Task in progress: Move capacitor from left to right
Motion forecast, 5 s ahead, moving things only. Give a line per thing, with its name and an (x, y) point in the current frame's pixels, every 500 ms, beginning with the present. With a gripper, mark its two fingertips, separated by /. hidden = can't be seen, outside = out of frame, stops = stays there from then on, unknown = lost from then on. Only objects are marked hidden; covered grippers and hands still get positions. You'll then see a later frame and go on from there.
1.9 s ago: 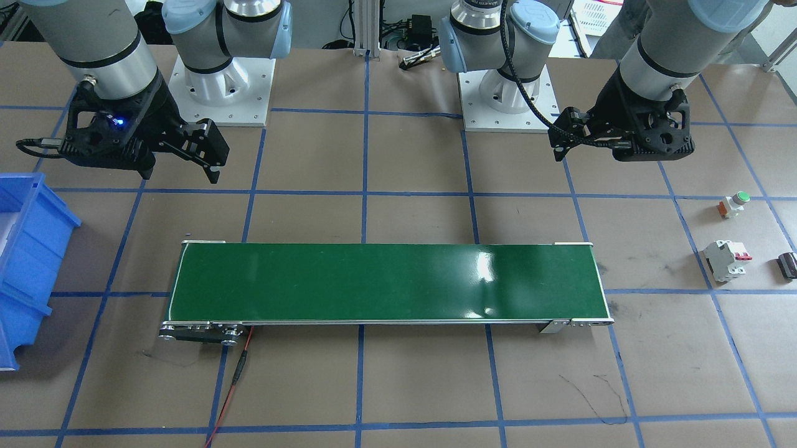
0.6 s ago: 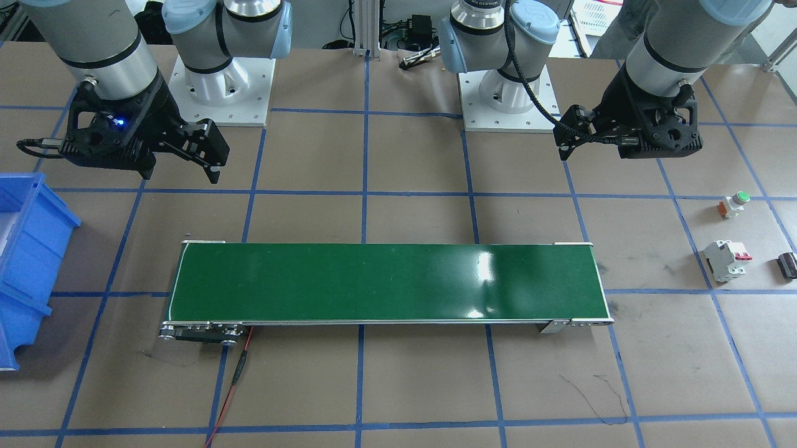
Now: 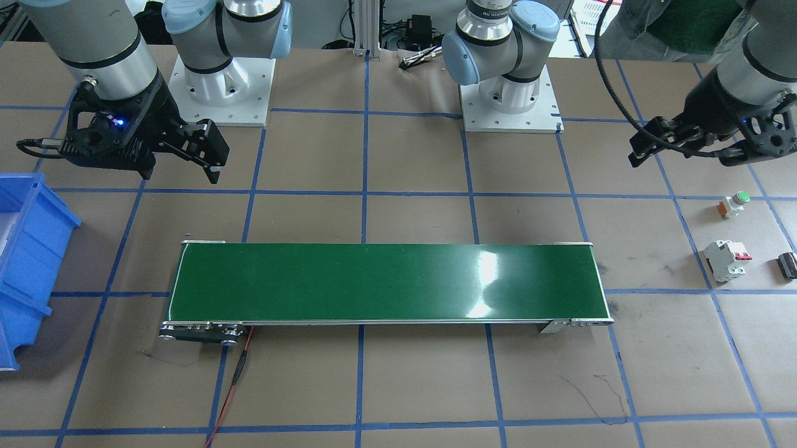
robot's left gripper: (681, 155)/(633, 163) (772, 150)/(722, 164) outside/(786, 182) outside outside outside outside/(777, 253) outside/(766, 240) outside/(778, 250) outside/(777, 262) outside/(768, 266)

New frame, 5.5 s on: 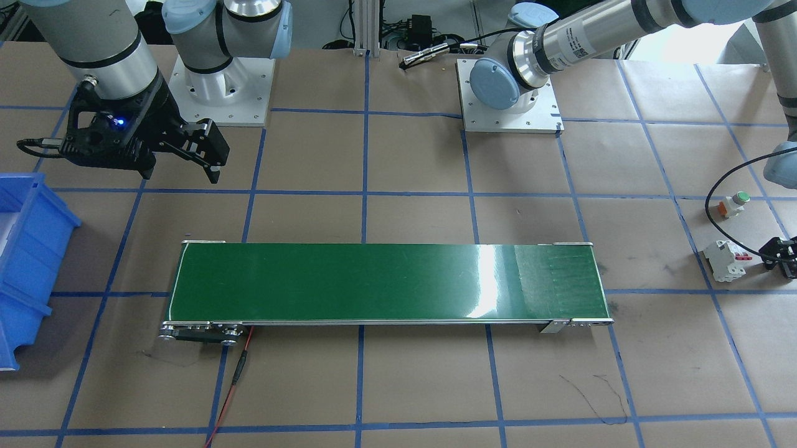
black cylindrical capacitor: (788, 266) (788, 266) (788, 266) (788, 266) hidden hidden (734, 256) (706, 224) (662, 231) (613, 249) (573, 263)
robot's left gripper: outside/(767, 268) outside/(770, 267) outside/(776, 265) outside/(782, 264) outside outside (739, 250)/(721, 256) (711, 210)/(691, 214) (679, 218)/(660, 221) (630, 254)/(610, 258) (605, 267)/(582, 271)

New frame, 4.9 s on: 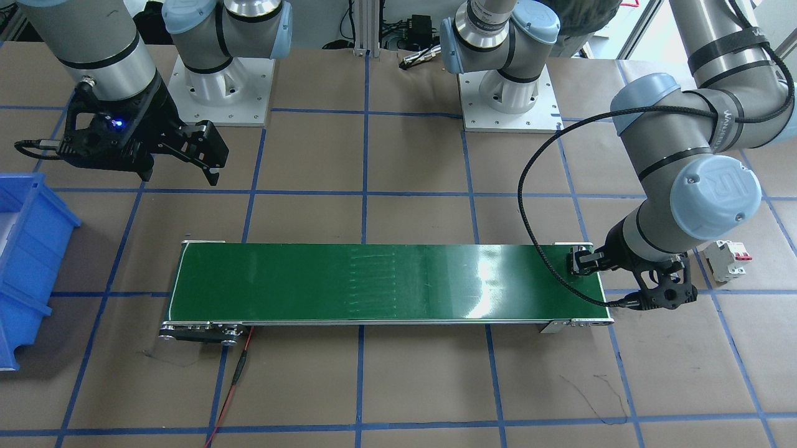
black cylindrical capacitor: (578, 263) (562, 263) (547, 263) (528, 263) (509, 263) (488, 263) (467, 263) (446, 263) (426, 263) (407, 263) (388, 263)
robot's left gripper: (612, 264)/(587, 269) (605, 268)/(570, 274) (630, 276)/(580, 285) (660, 273)/(609, 285) (669, 264)/(617, 277) (695, 255)/(644, 271) (707, 245)/(656, 262) (708, 241)/(656, 258) (668, 238)/(609, 249) (649, 231)/(587, 239) (653, 219)/(590, 227)
robot's right gripper: (213, 180)/(152, 176) (214, 181)/(153, 177) (214, 181)/(153, 177) (215, 181)/(154, 177) (215, 182)/(154, 178) (215, 183)/(155, 179) (222, 192)/(163, 188) (226, 190)/(168, 187) (237, 211)/(184, 208) (246, 238)/(197, 239) (269, 241)/(224, 244)

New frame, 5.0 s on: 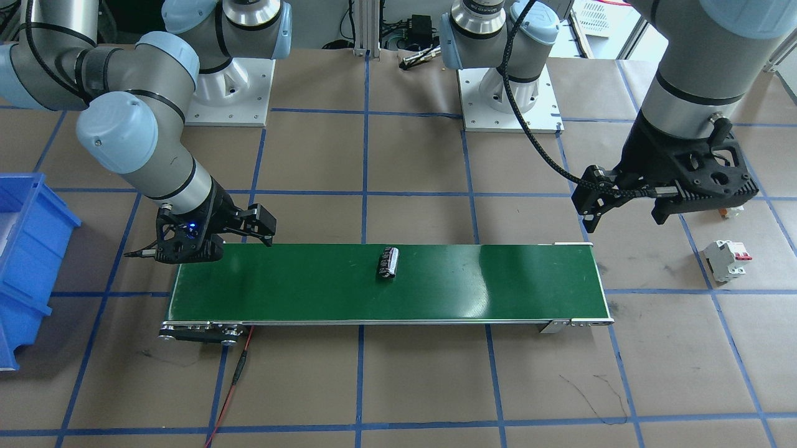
black cylindrical capacitor: (389, 263) (367, 263) (346, 262) (324, 262) (302, 261) (281, 261) (260, 262) (238, 264) (232, 267) (171, 262) (109, 257)
robot's left gripper: (653, 220)/(590, 228) (651, 199)/(586, 207) (632, 192)/(568, 197) (622, 205)/(560, 210) (615, 218)/(554, 223) (615, 216)/(554, 221) (618, 211)/(556, 215) (622, 199)/(559, 204) (623, 193)/(559, 198) stops
robot's right gripper: (269, 241)/(224, 244) (261, 244)/(215, 246) (258, 245)/(215, 246) (261, 245)/(218, 246) (262, 246)/(219, 247) (259, 249)/(216, 249) (260, 251)/(216, 250) (263, 256)/(223, 254) (252, 258)/(231, 257) (237, 251)/(221, 250) (166, 251)/(146, 249)

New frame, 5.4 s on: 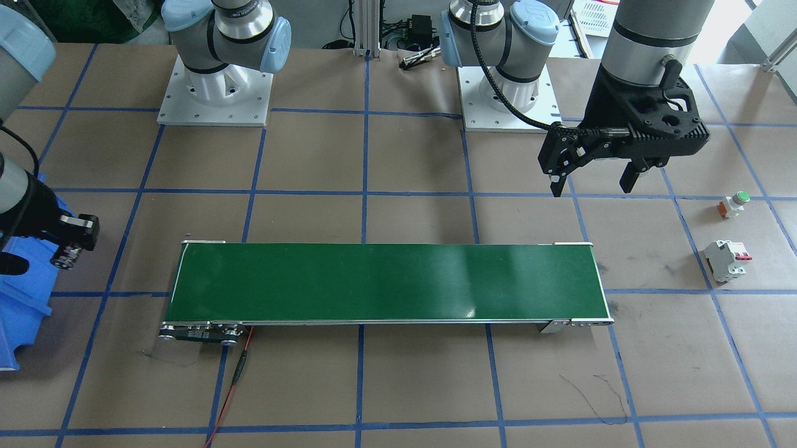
robot's right gripper: (93, 244)/(70, 241) (17, 230)/outside outside outside outside outside outside outside outside (61, 191)/outside (172, 187)/(110, 176)

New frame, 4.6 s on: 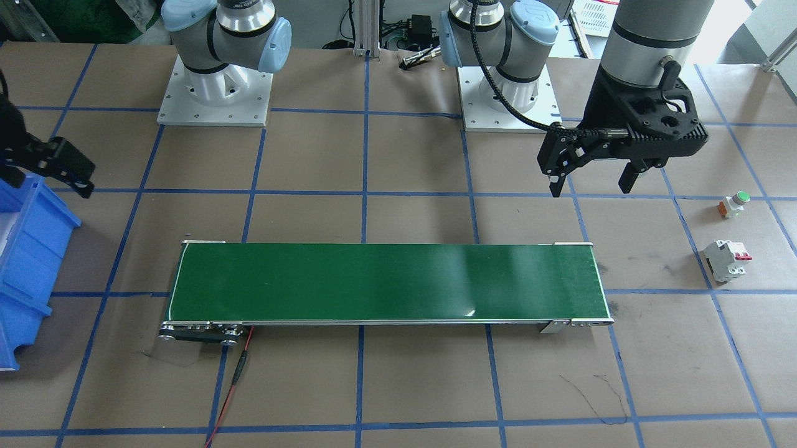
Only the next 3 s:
robot's left gripper: (619, 190)/(556, 194) (619, 190)/(556, 194) (619, 190)/(556, 194) (619, 190)/(556, 194) (620, 190)/(556, 194) (616, 184)/(554, 188) (564, 159)/(509, 157)
robot's right gripper: (85, 191)/(21, 181) (184, 185)/(122, 174) (224, 179)/(164, 168) stops

